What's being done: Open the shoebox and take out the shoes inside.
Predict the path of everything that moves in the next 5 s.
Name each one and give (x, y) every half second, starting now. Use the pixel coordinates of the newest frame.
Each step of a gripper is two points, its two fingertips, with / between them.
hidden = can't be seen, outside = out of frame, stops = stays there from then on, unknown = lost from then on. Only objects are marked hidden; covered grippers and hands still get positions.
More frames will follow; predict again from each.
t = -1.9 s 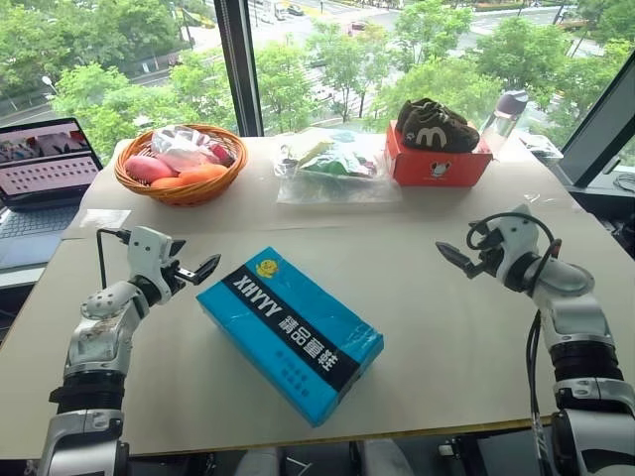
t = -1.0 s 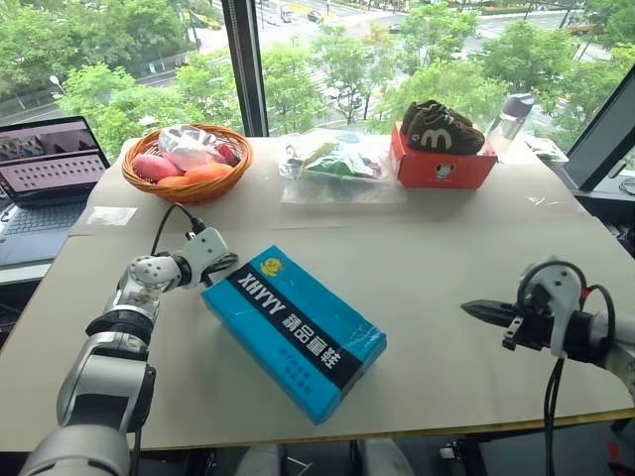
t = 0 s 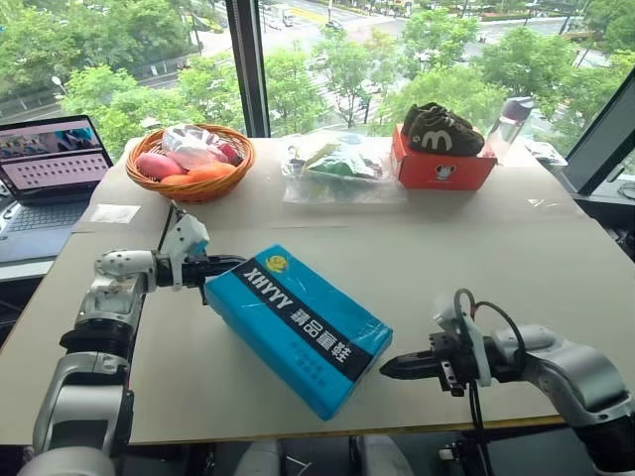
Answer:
blue shoebox: (298, 331) (305, 316) (313, 301) (312, 297) (309, 303) (308, 310) (305, 309) (303, 305) stops
left gripper: (246, 260)/(245, 264) (242, 275)/(241, 279) (238, 290)/(238, 294) (230, 298)/(230, 301) (235, 307)/(235, 310) (229, 317)/(229, 320) (218, 316)/(218, 318) (213, 307)/(213, 309) (199, 267)/(201, 277) (195, 259)/(198, 296) (199, 272)/(199, 318)
right gripper: (379, 369)/(380, 372) (386, 338)/(387, 341) (394, 308)/(394, 311) (398, 312)/(398, 315) (385, 322)/(385, 326) (383, 327)/(383, 331) (379, 318)/(379, 322) (371, 254)/(372, 257) (364, 253)/(364, 256) (341, 278)/(341, 281) (323, 275)/(331, 310)

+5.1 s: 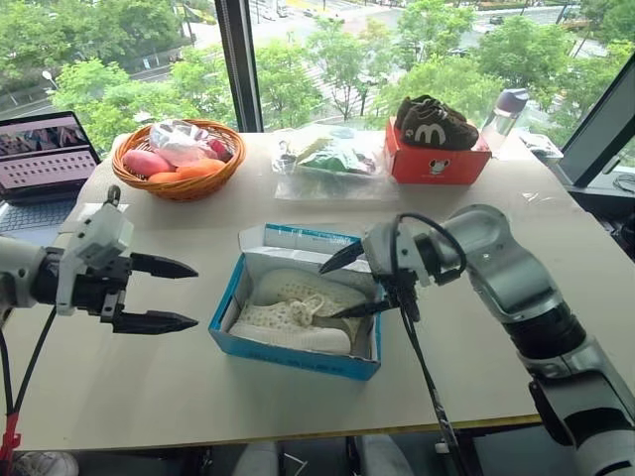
blue shoebox: (300, 304) (298, 304) (296, 302) (291, 296) (293, 284) (292, 277) (299, 275) (309, 271) (317, 275) stops
white shoe with bow: (311, 300) (309, 300) (307, 297) (305, 288) (309, 275) (307, 266) (313, 261) (321, 250) (307, 245) (387, 172) (481, 216)
white shoe with bow: (290, 329) (288, 329) (286, 323) (283, 308) (286, 294) (288, 283) (289, 285) (292, 283) (298, 291) stops
left gripper: (199, 275)/(199, 322) (197, 271)/(198, 321) (198, 271)/(200, 321) (201, 268)/(203, 318) (203, 266)/(205, 315) (205, 268)/(207, 316) (206, 268)/(208, 317) (207, 268)/(209, 316) (208, 270)/(209, 317) (221, 268)/(222, 315) (238, 264)/(236, 309)
right gripper: (319, 273)/(330, 316) (301, 279)/(316, 325) (293, 282)/(304, 316) (293, 269)/(297, 290) (302, 260)/(301, 270) (299, 246)/(299, 255) (300, 230)/(299, 240) (303, 207)/(300, 218) (302, 199)/(297, 209) (395, 115)/(394, 122) (500, 173)/(502, 180)

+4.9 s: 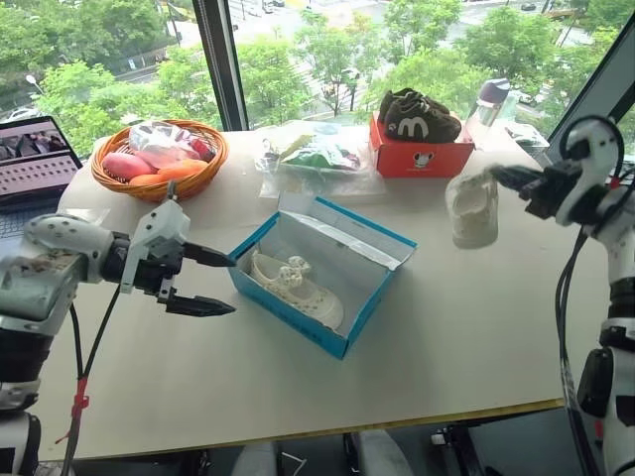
white shoe with bow: (472, 209) (517, 245) (505, 248) (519, 249) (514, 251) (512, 251) (516, 250) (511, 248) (505, 246) stops
white shoe with bow: (297, 291) (297, 291) (290, 291) (299, 290) (296, 290) (295, 290) (313, 244) (469, 180) (503, 218) (464, 180) (449, 238)
left gripper: (237, 264)/(236, 309) (239, 264)/(237, 308) (237, 268)/(235, 313) (223, 278)/(225, 322) (217, 276)/(223, 321) (214, 277)/(222, 323) (221, 272)/(228, 319) (236, 268)/(239, 313) (243, 270)/(244, 315) (241, 276)/(242, 321) (239, 276)/(241, 321)
right gripper: (490, 169)/(491, 175) (542, 192)/(545, 199) (403, 172)/(387, 209) (319, 234)/(329, 284) (285, 249)/(305, 293) (279, 261)/(290, 282) (310, 206)/(311, 222) (470, 152)/(473, 161) (504, 194)/(509, 202) (473, 163)/(477, 171) (449, 217)/(453, 227)

